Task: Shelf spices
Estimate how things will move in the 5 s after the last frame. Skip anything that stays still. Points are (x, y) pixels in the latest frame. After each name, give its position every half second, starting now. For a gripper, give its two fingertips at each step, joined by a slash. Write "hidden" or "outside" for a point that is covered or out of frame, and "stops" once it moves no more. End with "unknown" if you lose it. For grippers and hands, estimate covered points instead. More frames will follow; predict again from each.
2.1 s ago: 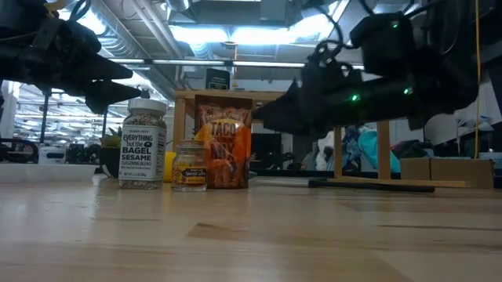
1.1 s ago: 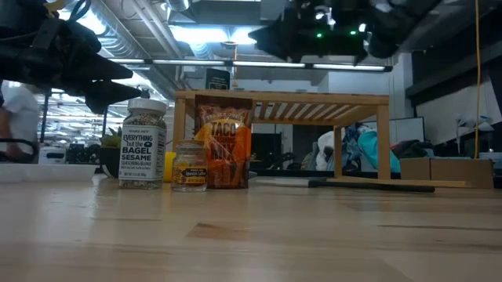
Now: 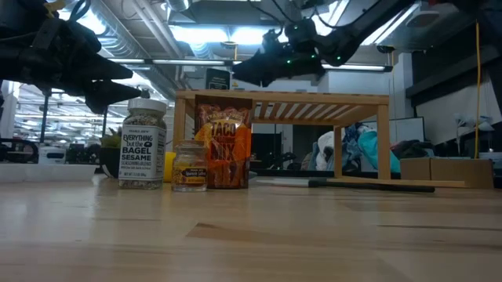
green black pepper tin: (217, 83) (217, 83) (216, 83) (214, 80) (224, 71) (263, 54) (298, 49) (296, 87) (271, 143) (270, 156) (272, 156)
robot's right gripper: (233, 64)/(235, 71) (224, 74)/(225, 82) (221, 74)/(222, 80) (218, 74)/(219, 78) (231, 60)/(231, 65) (271, 40)/(271, 45) (312, 40)/(311, 48) (303, 79)/(303, 87) (274, 140)/(277, 144) (271, 148)/(277, 153) (296, 115)/(295, 133)

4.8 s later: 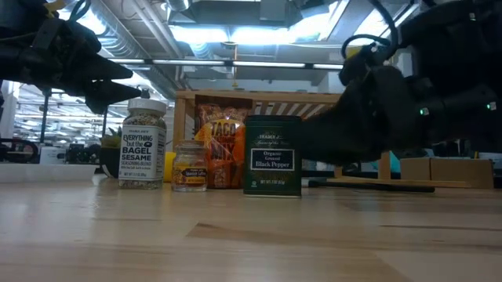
robot's left gripper: (140, 95)/(132, 79) (140, 95)/(132, 79) (140, 95)/(132, 79) (140, 95)/(132, 79) (140, 96)/(132, 80) (127, 137)/(116, 122) (122, 128)/(98, 113) (129, 127)/(107, 113) (143, 126)/(121, 114) (175, 140)/(154, 138) (183, 146)/(166, 147)
robot's right gripper: (278, 136)/(281, 150) (326, 64)/(318, 90) outside/(401, 10) outside outside outside outside outside outside outside outside

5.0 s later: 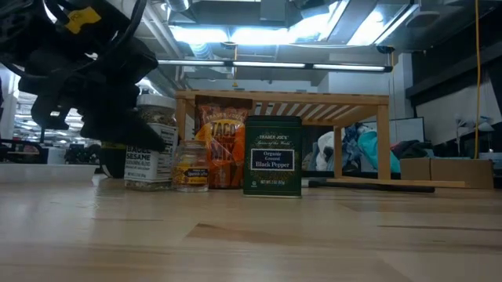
white-lidded bagel seasoning jar: (151, 143) (156, 122) (169, 56) (198, 21) (214, 45) (217, 65) (215, 71) stops
robot's left gripper: (183, 146)/(166, 147) (185, 134)/(171, 134) (191, 36)/(181, 27) outside (228, 50)/(227, 44) (230, 74)/(230, 67) (224, 82)/(224, 76) (230, 80)/(231, 70) (227, 45)/(228, 35) (188, 53)/(177, 33) (181, 93)/(170, 79)
robot's right gripper: outside outside outside outside outside/(409, 22) (460, 14)/(418, 39) (461, 21)/(419, 44) stops

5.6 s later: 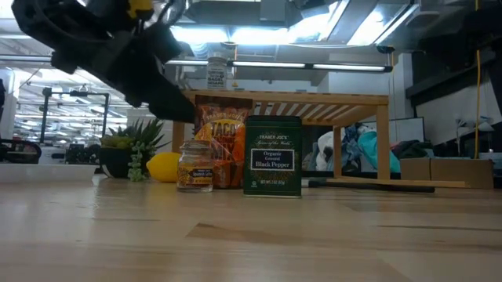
orange taco mix pouch: (223, 142) (223, 142) (227, 142) (227, 142) (227, 142) (229, 142) (230, 142) (233, 140) (241, 127) (251, 91) (255, 49)
robot's left gripper: (203, 119)/(193, 109) (214, 120)/(210, 115) (223, 92)/(223, 92) (229, 82)/(228, 82) (220, 67)/(218, 66) (214, 86)/(205, 82) (216, 120)/(210, 120) (235, 134)/(230, 135) (231, 133)/(230, 133) (255, 72)/(255, 72) (258, 24)/(258, 24)
robot's right gripper: (469, 18)/(422, 43) (469, 18)/(422, 44) (469, 21)/(422, 45) (469, 22)/(422, 46) (469, 23)/(422, 46) (469, 23)/(422, 47) (469, 27)/(423, 50) stops

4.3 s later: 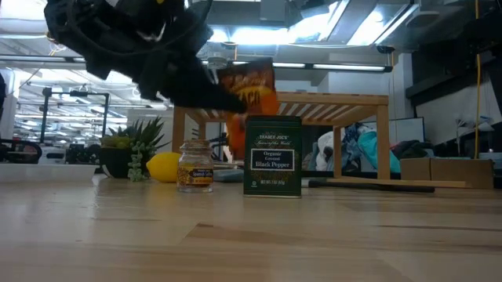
orange taco mix pouch: (250, 108) (253, 66) (256, 23) (248, 44) (245, 58) (247, 62) stops
robot's left gripper: (245, 104)/(245, 104) (259, 34)/(259, 34) (251, 26)/(251, 26) (238, 49)/(238, 48) (240, 57)/(240, 57) (243, 56)/(243, 56) (243, 55)/(244, 55) (251, 40)/(254, 40) outside (159, 2)/outside (156, 53)/(149, 46)
robot's right gripper: (469, 28)/(423, 50) (469, 29)/(423, 51) (469, 29)/(423, 51) (469, 29)/(423, 51) (469, 29)/(423, 51) (469, 29)/(423, 51) (469, 29)/(423, 51) (469, 30)/(423, 51) (481, 20)/(427, 51) outside/(443, 44) outside/(425, 32)

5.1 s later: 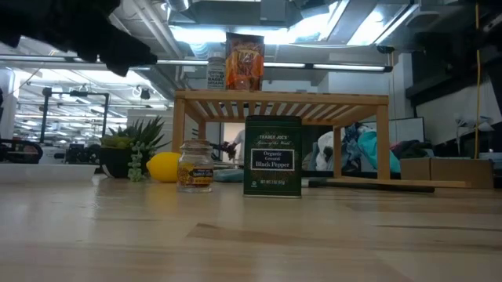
green black pepper tin: (272, 156) (272, 156) (272, 156) (272, 156) (270, 132) (276, 65) (292, 33) (291, 58) (286, 71) (285, 77) (285, 77)
robot's left gripper: (156, 59)/(149, 51) (148, 76)/(139, 68) (146, 80)/(138, 73) (146, 80)/(138, 74) (146, 81)/(137, 75) (146, 82)/(137, 75) (146, 81)/(137, 75) (144, 86)/(135, 80) stops
robot's right gripper: outside/(417, 39) (388, 41)/(376, 71) (289, 111)/(294, 124) (264, 144)/(274, 154) (261, 144)/(265, 145) (273, 34)/(277, 38) (290, 17)/(293, 20) (295, 54)/(296, 57) (283, 69)/(285, 72) (281, 67)/(286, 75) (280, 42)/(286, 52)

